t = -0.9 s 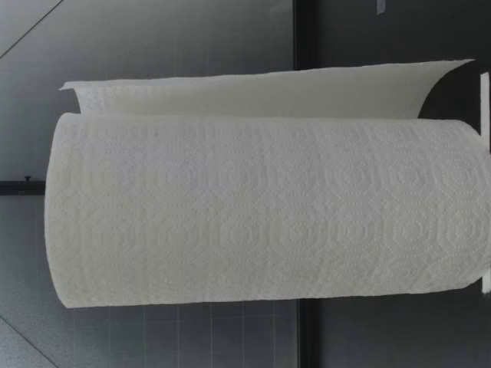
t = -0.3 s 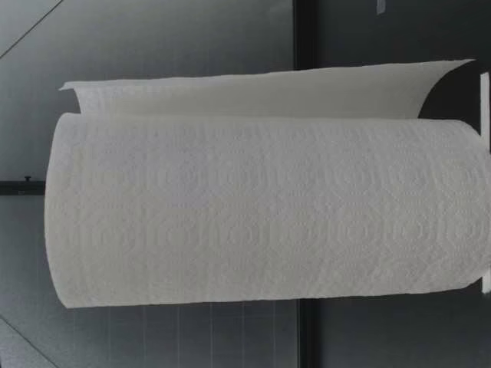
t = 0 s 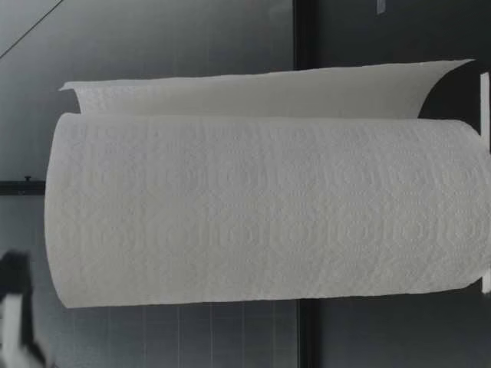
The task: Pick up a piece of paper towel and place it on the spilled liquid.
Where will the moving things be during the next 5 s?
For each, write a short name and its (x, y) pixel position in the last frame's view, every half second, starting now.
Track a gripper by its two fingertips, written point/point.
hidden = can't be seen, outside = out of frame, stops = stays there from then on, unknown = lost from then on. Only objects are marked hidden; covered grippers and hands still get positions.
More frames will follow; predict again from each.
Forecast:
white paper towel sheet: (262, 103) (262, 103) (262, 103) (262, 104) (262, 105) (260, 106) (266, 86) (322, 52) (354, 15) (336, 8) (318, 15)
paper towel roll: (262, 209) (262, 209) (262, 211) (261, 213) (261, 214) (263, 215) (263, 213) (264, 208) (264, 206) (263, 200) (263, 197)
left gripper: (12, 251)/(25, 254) (33, 218)/(40, 221) (48, 224)/(54, 227) (49, 230)/(55, 233) (49, 230)/(55, 234) (51, 225)/(57, 229) (51, 223)/(58, 227) (52, 225)/(59, 229) (52, 225)/(59, 230) (41, 216)/(50, 219) (14, 213)/(22, 215)
right gripper: outside outside (183, 42)/(196, 0) (224, 108)/(222, 76) (221, 115)/(214, 117) (217, 125)/(212, 137) (236, 105)/(236, 112) (296, 33)/(292, 38) outside outside outside

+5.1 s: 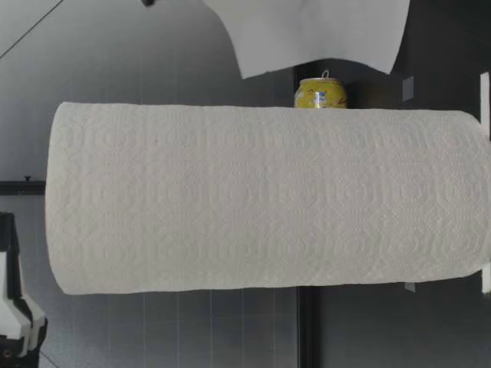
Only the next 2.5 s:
white paper towel sheet: (315, 17) (315, 37) (318, 35) (331, 27) stops
left gripper: (5, 213)/(12, 215) (2, 215)/(7, 217) (2, 216)/(8, 218) (3, 240)/(10, 241) (8, 334)/(15, 333) outside
right gripper: outside (311, 23)/(306, 21) (316, 20)/(311, 17) (273, 19)/(254, 30) (213, 42)/(180, 48) outside

